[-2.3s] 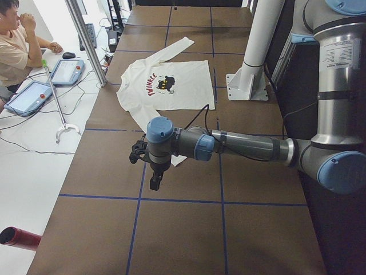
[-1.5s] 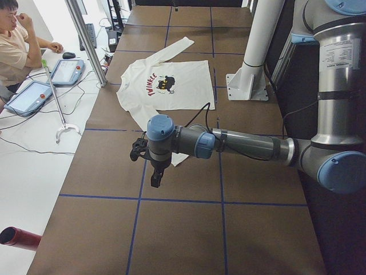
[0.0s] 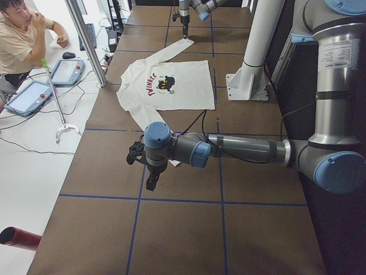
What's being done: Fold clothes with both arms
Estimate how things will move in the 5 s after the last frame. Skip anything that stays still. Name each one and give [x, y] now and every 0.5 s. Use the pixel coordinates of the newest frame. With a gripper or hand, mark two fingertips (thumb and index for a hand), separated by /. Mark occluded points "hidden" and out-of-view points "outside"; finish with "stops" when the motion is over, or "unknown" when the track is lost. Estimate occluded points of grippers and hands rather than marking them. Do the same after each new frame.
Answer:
hand on the left: [31, 17]/[29, 14] [55, 27]/[58, 27] [60, 31]/[65, 34] [64, 36]/[68, 39] [67, 40]/[72, 44] stops
robot's left gripper: [153, 187]/[161, 169] [153, 187]/[161, 169] [153, 187]/[161, 169] [153, 187]/[161, 169] [152, 186]/[160, 167] [151, 183]/[159, 165] [150, 182]/[159, 164] [150, 181]/[159, 163] [153, 178]/[161, 160] [164, 168]/[168, 152] [172, 170]/[174, 156]
robot's right gripper: [185, 39]/[187, 35] [185, 40]/[186, 38] [185, 40]/[185, 38] [183, 38]/[183, 38] [168, 41]/[168, 41] [151, 51]/[151, 51] [155, 82]/[155, 82] [156, 94]/[156, 94] [151, 96]/[152, 93] [150, 76]/[154, 72] [154, 52]/[159, 49]

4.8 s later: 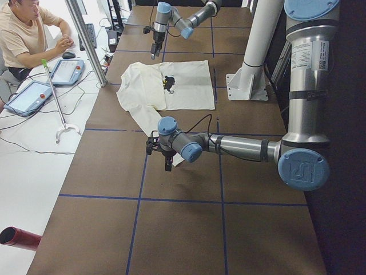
hand on the right: [62, 40]/[67, 42] [61, 41]/[66, 43] [60, 42]/[65, 44] [56, 43]/[61, 45] [49, 45]/[54, 47] [43, 47]/[47, 48] stops
robot's left gripper: [169, 169]/[171, 154] [175, 170]/[176, 159] [173, 169]/[174, 159] [175, 167]/[176, 160] [177, 153]/[177, 153] [166, 139]/[166, 138] [154, 124]/[155, 124] [151, 72]/[151, 72] [158, 54]/[158, 54] [159, 58]/[159, 58] [160, 57]/[159, 54]
robot's right gripper: [153, 60]/[157, 57] [156, 48]/[160, 46] [157, 48]/[161, 46] [157, 48]/[161, 46] [157, 48]/[161, 45] [159, 44]/[164, 41] [160, 41]/[165, 39] [161, 37]/[165, 34] [163, 20]/[167, 19] [166, 14]/[170, 13] [167, 14]/[171, 13]

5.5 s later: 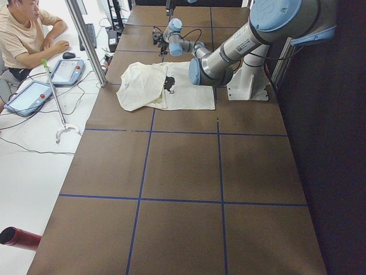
robot's left gripper: [160, 56]/[159, 48] [159, 62]/[159, 53] [159, 79]/[160, 70] [158, 84]/[159, 75] [157, 86]/[158, 77] [157, 87]/[157, 78] [157, 88]/[157, 79] [157, 88]/[157, 79] [181, 97]/[178, 88] [205, 108]/[202, 102] [212, 109]/[209, 104]
robot's right gripper: [168, 16]/[171, 16] [171, 34]/[175, 32] [187, 56]/[192, 53] [200, 64]/[205, 60] [204, 63]/[208, 60] [206, 63]/[208, 60] [206, 63]/[208, 61] [206, 61]/[206, 61] stops

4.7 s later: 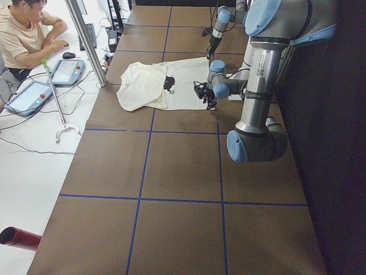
cream long-sleeved printed shirt: [166, 85] [166, 85] [166, 85] [166, 85] [169, 85] [174, 85] [174, 85] [171, 86] [165, 86] [160, 86] [159, 86]
robot's left gripper: [208, 109]/[205, 103] [213, 110]/[210, 104] [215, 110]/[212, 106] [215, 110]/[213, 107] [215, 105]/[215, 105] [222, 102]/[222, 102] [223, 95]/[223, 95] [191, 93]/[191, 93] [163, 99]/[163, 99] [150, 104]/[150, 104] [145, 110]/[145, 110]
robot's right gripper: [208, 59]/[208, 59] [208, 59]/[208, 59] [208, 59]/[208, 59] [208, 59]/[208, 59] [208, 59]/[208, 59] [218, 56]/[218, 56] [217, 52]/[217, 52] [191, 55]/[191, 55] [166, 55]/[166, 55] [155, 58]/[155, 58] [152, 59]/[152, 59]

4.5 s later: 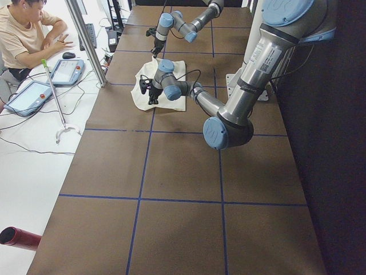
cream long-sleeved printed shirt: [160, 86] [159, 86] [158, 87] [158, 87] [158, 87] [159, 86] [159, 86] [160, 86] [168, 83] [191, 77] [198, 76]
hand on the left: [63, 41]/[73, 42] [63, 41]/[72, 39] [61, 40]/[70, 39] [61, 40]/[70, 39] [63, 41]/[71, 43] [64, 41]/[71, 45] [63, 40]/[69, 44] [61, 39]/[67, 42] [60, 38]/[66, 40] [59, 36]/[65, 37] [56, 36]/[62, 35]
robot's left gripper: [150, 104]/[150, 104] [145, 110]/[145, 110] [145, 108]/[145, 108] [143, 104]/[142, 100] [144, 101]/[143, 95] [144, 98]/[143, 92] [144, 98]/[143, 92] [144, 99]/[143, 93] [144, 98]/[143, 92] [144, 94]/[144, 88] [155, 88]/[153, 82]
robot's right gripper: [154, 58]/[155, 58] [152, 59]/[152, 59] [152, 60]/[152, 60] [152, 60]/[154, 59] [167, 60]/[170, 57] [174, 63]/[179, 60] [178, 64]/[182, 60] [183, 63]/[184, 62] [196, 59]/[196, 59] [232, 58]/[232, 58] [223, 57]/[227, 55]

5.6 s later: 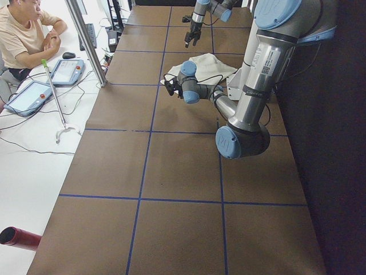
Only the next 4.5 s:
cream long-sleeved printed shirt: [198, 76] [198, 76] [198, 76] [197, 76] [192, 78] [181, 83] [169, 88] stops
hand on the right: [43, 46]/[47, 47] [43, 46]/[47, 47] [43, 46]/[47, 47] [44, 44]/[47, 44] [44, 35]/[44, 32] [47, 31]/[45, 27] [50, 31]/[47, 28] stops
robot's left gripper: [179, 97]/[176, 91] [190, 100]/[187, 94] [191, 100]/[188, 96] [189, 100]/[189, 99] [183, 99]/[183, 99] [146, 95]/[146, 95] [138, 88]/[137, 84] [147, 87]/[146, 81] stops
robot's right gripper: [186, 48]/[193, 46] [175, 45]/[181, 42] [174, 46]/[180, 43] [173, 47]/[180, 44] [173, 47]/[180, 44] [173, 48]/[179, 45] [179, 54]/[185, 52] [195, 71]/[201, 69] [199, 78]/[204, 76] [200, 78]/[203, 76]

